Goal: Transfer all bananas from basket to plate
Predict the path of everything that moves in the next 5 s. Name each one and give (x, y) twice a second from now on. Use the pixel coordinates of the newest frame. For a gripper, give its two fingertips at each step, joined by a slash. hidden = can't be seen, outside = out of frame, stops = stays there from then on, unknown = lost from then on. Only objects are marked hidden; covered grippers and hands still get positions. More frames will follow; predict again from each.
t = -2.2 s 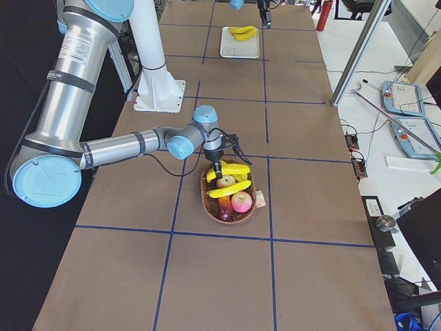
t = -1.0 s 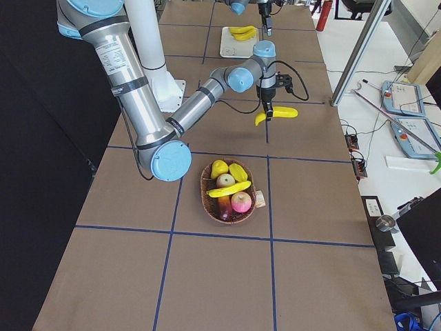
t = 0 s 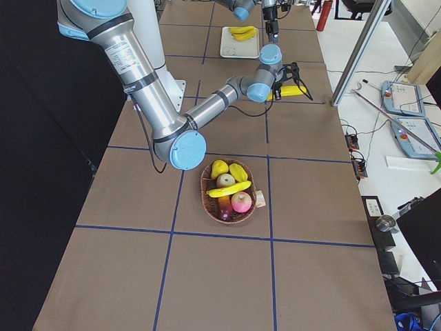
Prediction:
curved yellow banana: (286, 92) (276, 82) (266, 73) (259, 66) (257, 64) (257, 63) (256, 63) (256, 62) (251, 54) (247, 45) (246, 44)
robot's left gripper: (270, 42)/(275, 42) (267, 46)/(273, 44) (262, 54)/(269, 51) (258, 60)/(265, 57) (256, 65)/(262, 63) (257, 67)/(260, 66) (258, 66)/(261, 65) (259, 65)/(261, 65) (257, 55)/(260, 56) (250, 46)/(254, 47) (249, 45)/(252, 46)
robot's right gripper: (276, 91)/(278, 98) (265, 79)/(267, 85) (255, 72)/(256, 78) (247, 65)/(249, 72) (247, 63)/(248, 70) (247, 61)/(249, 69) (253, 58)/(257, 75) (261, 73)/(263, 91) (266, 89)/(266, 106) (266, 97)/(265, 112) (262, 96)/(261, 111)

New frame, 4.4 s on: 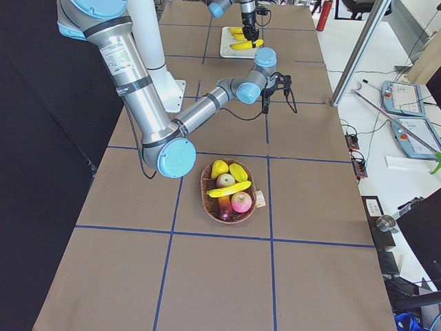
robot's left gripper: (251, 46)/(254, 47) (249, 45)/(252, 46) (248, 45)/(251, 46) (249, 44)/(252, 45) (249, 43)/(253, 44) (250, 42)/(253, 44) (251, 42)/(254, 43) (251, 42)/(254, 43) (251, 42)/(254, 43) (250, 42)/(253, 44) (248, 36)/(251, 38)
robot's right gripper: (267, 96)/(266, 112) (262, 96)/(261, 111) (261, 96)/(260, 111) (261, 96)/(260, 111) (261, 96)/(260, 110) (261, 96)/(260, 110) (261, 96)/(261, 111) (261, 97)/(261, 111) (261, 95)/(260, 110) (260, 98)/(259, 112) (258, 105)/(259, 119)

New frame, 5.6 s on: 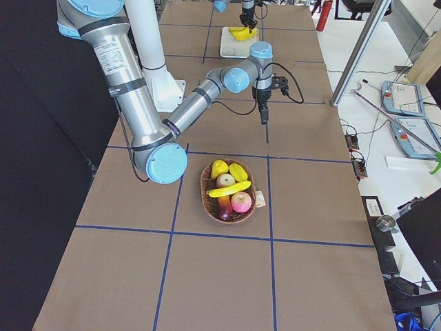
straighter yellow banana: (229, 190) (229, 190) (229, 190) (229, 190) (229, 190) (229, 190) (229, 190) (229, 190) (230, 187) (235, 181) (247, 164)
robot's left gripper: (246, 30)/(250, 32) (246, 31)/(250, 34) (250, 17)/(254, 23) outside/(253, 6) outside/(257, 1) stops
robot's right gripper: (260, 110)/(263, 123) (267, 117)/(272, 131) (274, 131)/(282, 146) (273, 170)/(283, 190) (264, 185)/(273, 208) (243, 176)/(248, 198) (227, 180)/(230, 198) (223, 184)/(225, 200) (222, 186)/(224, 195) (225, 180)/(227, 188) (240, 162)/(242, 171)

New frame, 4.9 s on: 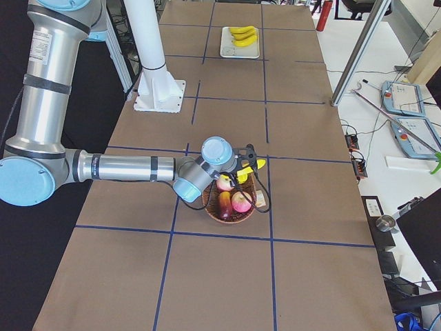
straighter yellow banana: (243, 170) (256, 147) (268, 123) (280, 100) (276, 88) (270, 76) (265, 66) (262, 61) (261, 59) stops
robot's left gripper: outside/(259, 3) (262, 1)/(261, 6) (265, 14)/(267, 18) (265, 23)/(267, 27) (264, 31)/(268, 33) (264, 42)/(268, 42) (263, 50)/(269, 50) (263, 56)/(270, 56) (262, 60)/(270, 59) stops
robot's right gripper: (234, 168)/(236, 177) (258, 144)/(260, 153) (272, 119)/(274, 127) (273, 99)/(275, 106) (268, 81)/(269, 88) (261, 72)/(262, 78) (255, 65)/(256, 72) (253, 59)/(254, 66) (252, 56)/(252, 63) stops

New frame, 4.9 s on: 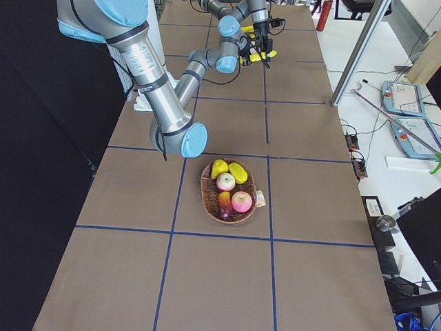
straighter yellow banana: (259, 57) (259, 57) (259, 57) (259, 56) (257, 51) (254, 48) (251, 47) (247, 46) stops
robot's left gripper: (264, 61)/(268, 61) (265, 62)/(268, 61) (265, 61)/(268, 61) (266, 61)/(269, 61) (266, 55)/(269, 56) (261, 44)/(264, 45) (254, 40)/(258, 41) (252, 37)/(257, 40) (254, 26)/(260, 32) (259, 5)/(260, 10) outside/(250, 2)
robot's right gripper: (250, 56)/(250, 63) (249, 56)/(250, 63) (249, 55)/(250, 64) (251, 50)/(252, 67) (258, 67)/(257, 83) (264, 87)/(264, 102) (266, 93)/(267, 107) (267, 95)/(268, 109) (274, 110)/(278, 124) (277, 144)/(284, 162) (264, 177)/(272, 199)

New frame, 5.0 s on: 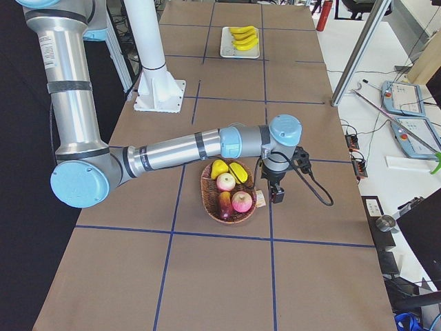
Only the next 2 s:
robot's right gripper: (264, 177)/(272, 199) (252, 192)/(257, 215) (249, 194)/(253, 218) (249, 195)/(253, 218) (248, 198)/(253, 221)

